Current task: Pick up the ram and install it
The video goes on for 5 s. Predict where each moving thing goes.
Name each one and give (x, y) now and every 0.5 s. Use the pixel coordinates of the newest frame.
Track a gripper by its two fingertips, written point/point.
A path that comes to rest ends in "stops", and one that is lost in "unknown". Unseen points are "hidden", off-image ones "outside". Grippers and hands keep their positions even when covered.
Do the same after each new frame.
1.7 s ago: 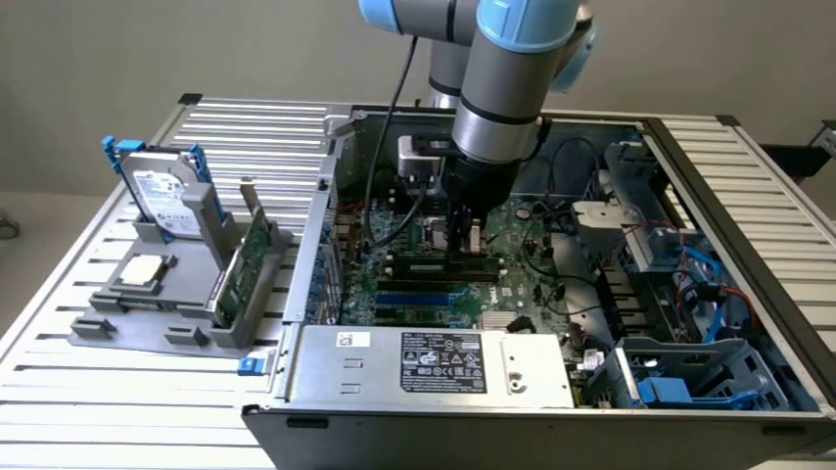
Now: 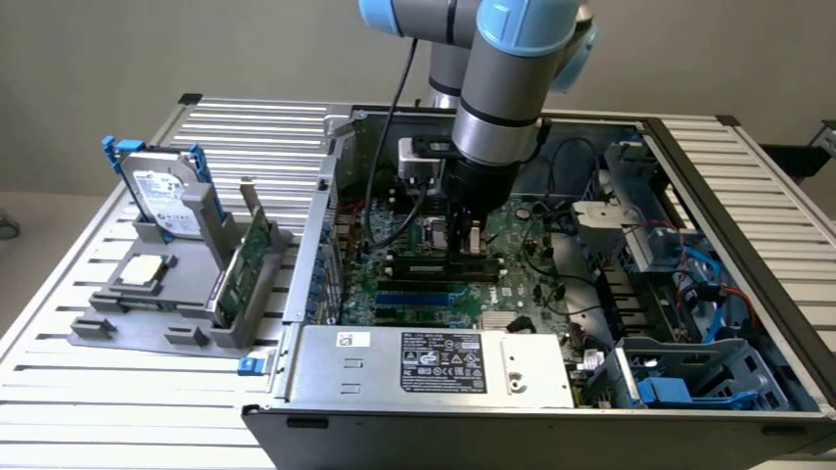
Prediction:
gripper: (450, 265)/(450, 268) (449, 261)/(451, 272) (449, 251)/(452, 272) (450, 243)/(454, 263) (450, 239)/(453, 253) (449, 242)/(450, 244) (449, 243)/(449, 243) (449, 243)/(449, 243) (449, 243)/(449, 243) (445, 244)/(445, 245) (441, 248)/(441, 248)

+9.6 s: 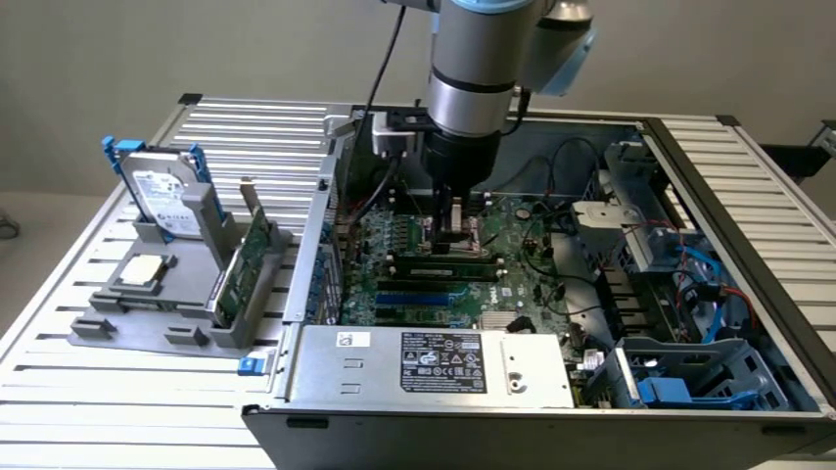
gripper: (438, 249)/(438, 249) (446, 244)/(446, 245) (454, 240)/(454, 241) stops

